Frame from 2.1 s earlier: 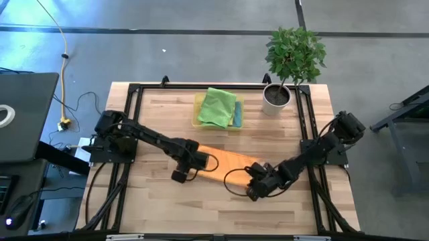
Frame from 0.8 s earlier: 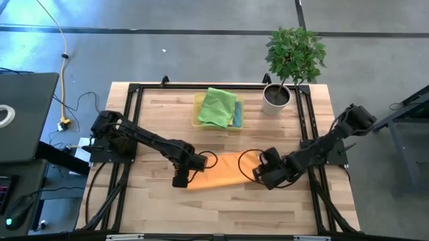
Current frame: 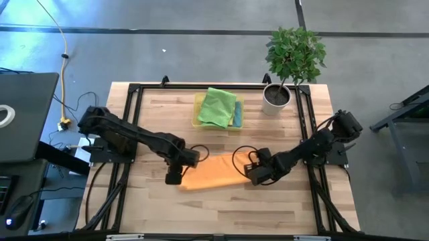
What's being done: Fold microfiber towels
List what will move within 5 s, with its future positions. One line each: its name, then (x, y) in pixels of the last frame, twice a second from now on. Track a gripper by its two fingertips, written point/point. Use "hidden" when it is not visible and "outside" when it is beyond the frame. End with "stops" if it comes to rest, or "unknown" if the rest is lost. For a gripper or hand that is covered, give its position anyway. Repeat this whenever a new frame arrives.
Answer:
orange microfiber towel: (221, 170) (222, 170) (232, 170) (227, 171) (224, 171) stops
robot's left gripper: (179, 165)/(179, 170) (176, 153)/(177, 158) (174, 147)/(175, 152) (174, 146)/(174, 152) (173, 146)/(173, 152) (172, 146)/(171, 152) (172, 144)/(172, 150) (173, 144)/(172, 150) (173, 144)/(172, 149) (173, 144)/(172, 149) (174, 139)/(173, 145)
robot's right gripper: (254, 167)/(260, 166) (263, 165)/(263, 165) (278, 162)/(278, 162) (245, 165)/(245, 165) (219, 166)/(219, 166) (213, 167)/(213, 167) (208, 171)/(214, 169) (234, 170)/(241, 167) (235, 171)/(242, 170) (237, 170)/(244, 170) (238, 167)/(241, 167)

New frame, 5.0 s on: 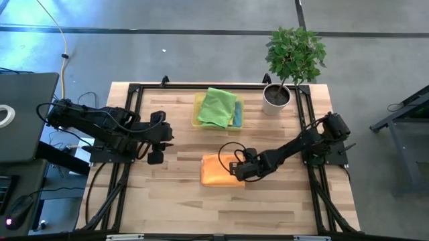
orange microfiber towel: (223, 171) (219, 166) (208, 149) (211, 129) (216, 119) (216, 112) (214, 107) stops
robot's left gripper: (174, 139)/(173, 145) (174, 139)/(173, 145) (174, 139)/(173, 145) (174, 130)/(174, 136) (170, 115)/(172, 121) (168, 108)/(171, 113) (167, 105)/(170, 110) (164, 101)/(166, 106) (144, 95)/(147, 100) (133, 98)/(135, 102) (129, 98)/(132, 102)
robot's right gripper: (238, 167)/(241, 167) (235, 161)/(235, 161) (218, 140)/(218, 140) (219, 115)/(219, 115) (223, 100)/(223, 100) (217, 92)/(217, 92) (217, 92)/(218, 86) (229, 93)/(233, 87) (247, 107)/(251, 102) (262, 114)/(266, 110) (262, 120)/(265, 116)

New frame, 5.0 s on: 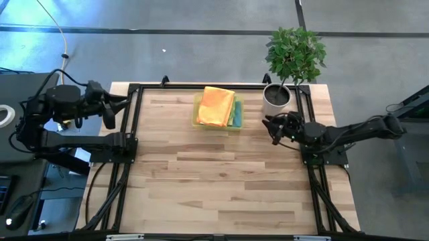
robot's left gripper: (129, 98)/(132, 102) (130, 103)/(132, 107) (152, 116)/(153, 120) (162, 122)/(164, 125) (169, 116)/(170, 119) (170, 117)/(171, 119) (172, 123)/(173, 126) stops
robot's right gripper: (262, 120)/(265, 116) (262, 127)/(264, 123) (260, 136)/(261, 133) (260, 140)/(262, 136) stops

